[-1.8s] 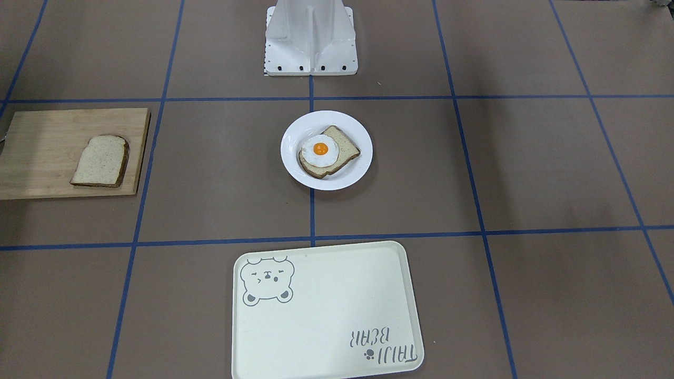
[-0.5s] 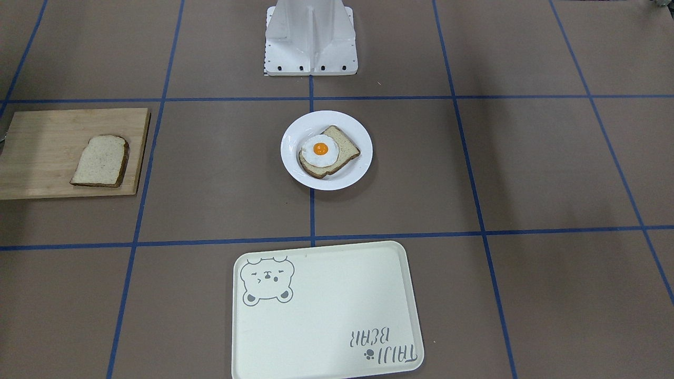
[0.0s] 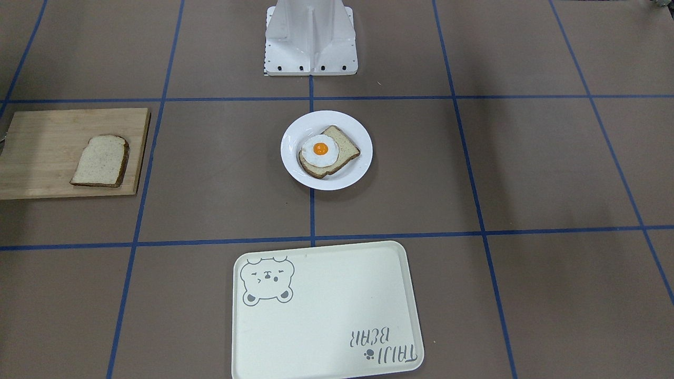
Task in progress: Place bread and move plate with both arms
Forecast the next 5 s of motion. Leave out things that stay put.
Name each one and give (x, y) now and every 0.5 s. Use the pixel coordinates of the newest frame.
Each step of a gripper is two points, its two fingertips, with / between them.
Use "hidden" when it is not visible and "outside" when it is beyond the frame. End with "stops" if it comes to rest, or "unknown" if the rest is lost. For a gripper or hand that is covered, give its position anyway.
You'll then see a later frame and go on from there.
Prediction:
robot's left gripper: outside outside outside outside outside outside/(669, 164) stops
robot's right gripper: outside outside outside outside (9, 185)/outside (76, 168)/(45, 173) (93, 159)/(64, 165) (99, 159)/(70, 164) (98, 158)/(74, 162) (96, 158)/(75, 162) (96, 158)/(81, 161)

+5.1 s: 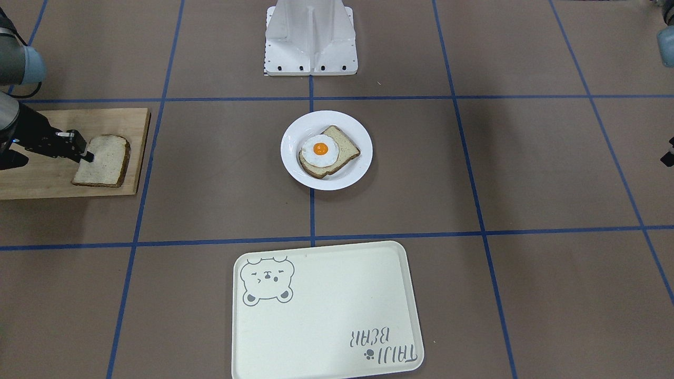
plain bread slice: (103, 161) (105, 162) (107, 162) (171, 155) (251, 146) (277, 144) (296, 142) (312, 141) stops
robot's left gripper: outside/(665, 163) outside/(664, 163) outside/(653, 168) (602, 180)/(575, 183) (525, 189)/(500, 193) (494, 190)/(469, 195) (492, 190)/(468, 196) (493, 191)/(468, 197) (460, 190)/(434, 196) (407, 166)/(382, 164) (383, 157)/(361, 152)
robot's right gripper: (95, 159)/(84, 161) (92, 158)/(91, 158) (87, 149)/(86, 149) (125, 152)/(124, 152) (227, 134)/(226, 135) (305, 120)/(304, 121) (319, 125)/(319, 125) (320, 130)/(319, 130) (322, 122)/(303, 128) (274, 134)/(239, 138) (240, 154)/(203, 156)

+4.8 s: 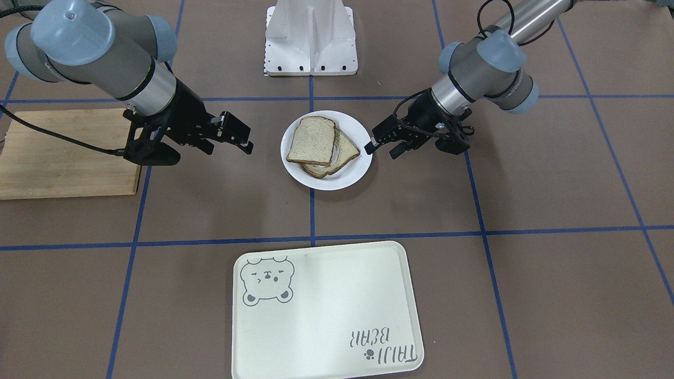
plain bread slice: (312, 141) (312, 141) (312, 141) (312, 141) (312, 141) (312, 141) (308, 139) (300, 136) (293, 135) (295, 191) (311, 236)
white plate with egg toast: (326, 151) (326, 151) (326, 151) (326, 151) (326, 151) (326, 151) (323, 148) (316, 144) (310, 142) (312, 190) (327, 230)
robot's left gripper: (389, 158)/(366, 153) (381, 157)/(359, 151) (374, 153)/(356, 149) (375, 151)/(359, 147) (371, 147)/(356, 143) (366, 143)/(352, 139) (359, 142)/(352, 140) (351, 134)/(350, 134) (339, 121)/(338, 120) (331, 148)/(330, 148) (362, 222)/(361, 222)
robot's right gripper: (249, 151)/(213, 152) (236, 156)/(199, 158) (233, 157)/(196, 159) (232, 157)/(195, 159) (232, 157)/(195, 159) (233, 156)/(195, 158) (231, 156)/(194, 158) (229, 156)/(192, 158) (221, 159)/(184, 161) (211, 160)/(173, 164) (206, 158)/(169, 162)

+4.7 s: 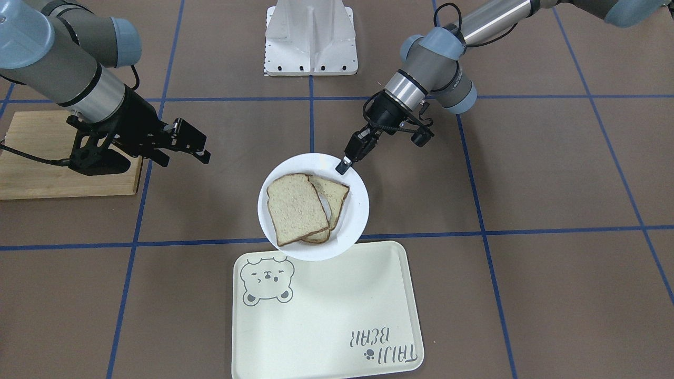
plain bread slice: (296, 210) (318, 249) (340, 288) (356, 317) (354, 316) stops
white plate with egg toast: (313, 206) (334, 242) (356, 278) (371, 305) (368, 303) (365, 301) stops
robot's left gripper: (338, 171)/(338, 171) (372, 239)/(372, 239) (385, 259)/(385, 259) (376, 259)/(376, 260) (370, 246)/(368, 252) (408, 217)/(395, 228) (525, 202)/(505, 211) (652, 176)/(616, 176) outside outside outside
robot's right gripper: (208, 160)/(171, 163) (206, 158)/(168, 162) (205, 158)/(167, 162) (203, 159)/(166, 163) (201, 160)/(163, 164) (176, 167)/(137, 173) (103, 184)/(57, 189) outside outside outside outside

